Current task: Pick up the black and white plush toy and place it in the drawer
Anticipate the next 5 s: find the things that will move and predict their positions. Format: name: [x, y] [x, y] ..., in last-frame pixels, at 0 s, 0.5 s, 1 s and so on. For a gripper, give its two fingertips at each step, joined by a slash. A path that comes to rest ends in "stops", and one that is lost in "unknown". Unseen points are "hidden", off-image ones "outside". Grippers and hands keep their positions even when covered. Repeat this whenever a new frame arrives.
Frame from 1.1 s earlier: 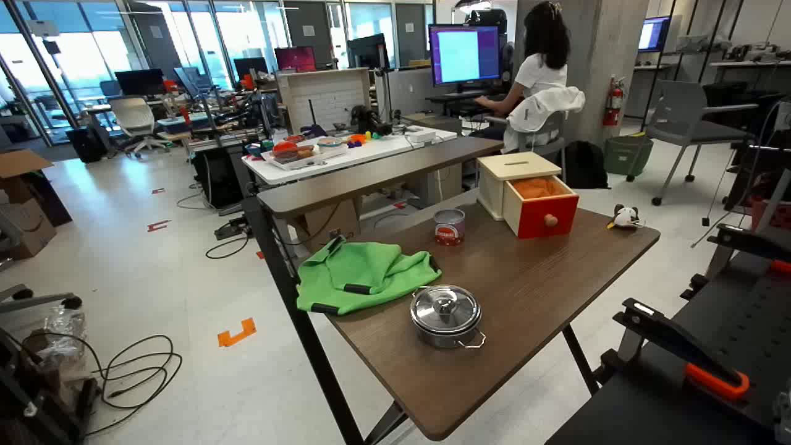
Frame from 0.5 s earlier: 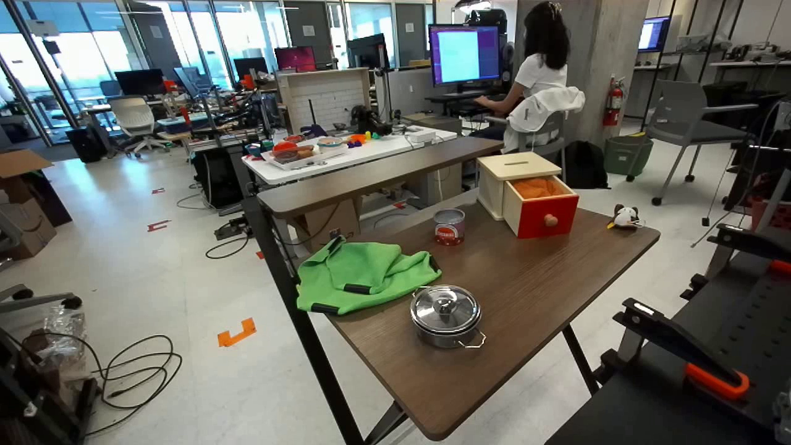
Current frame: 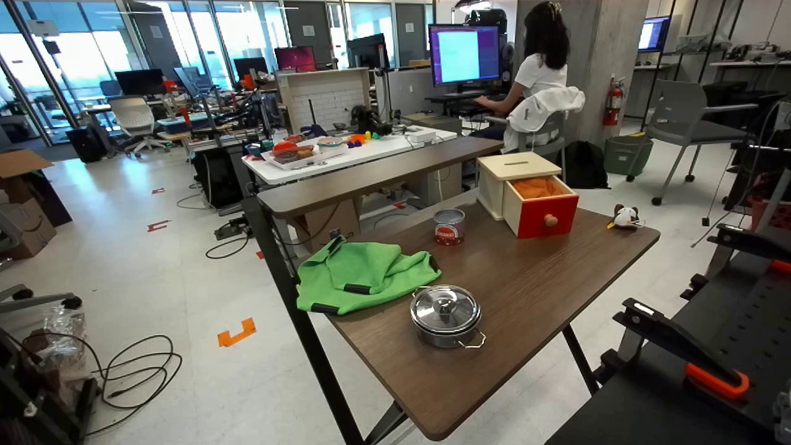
gripper: outside outside outside outside [783, 42]/[749, 42] [704, 102]/[664, 105] [688, 134]/[647, 140] [685, 170]/[645, 178] [681, 193]/[642, 203] [668, 200]/[629, 210] [655, 201]/[616, 211]

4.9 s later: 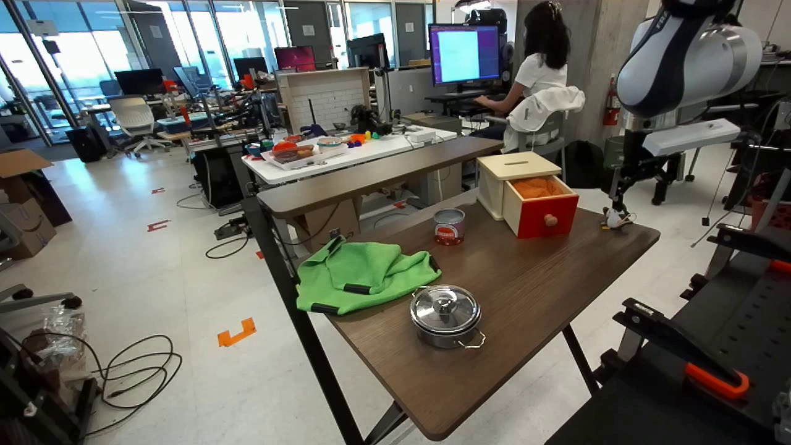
black and white plush toy: [615, 219] [613, 218] [616, 217] [618, 216] [621, 215] [623, 211] [628, 185] [599, 170] [557, 160] [546, 166] [547, 183]
gripper: [659, 200]/[620, 210] [641, 208]/[608, 216] [625, 216]/[614, 218] [625, 214]/[615, 217] [626, 214]/[616, 217] [622, 213]/[619, 214] [627, 188]/[624, 189] [593, 163]/[590, 163] [551, 159]/[548, 159] [545, 168]/[542, 168] [549, 175]/[544, 175]

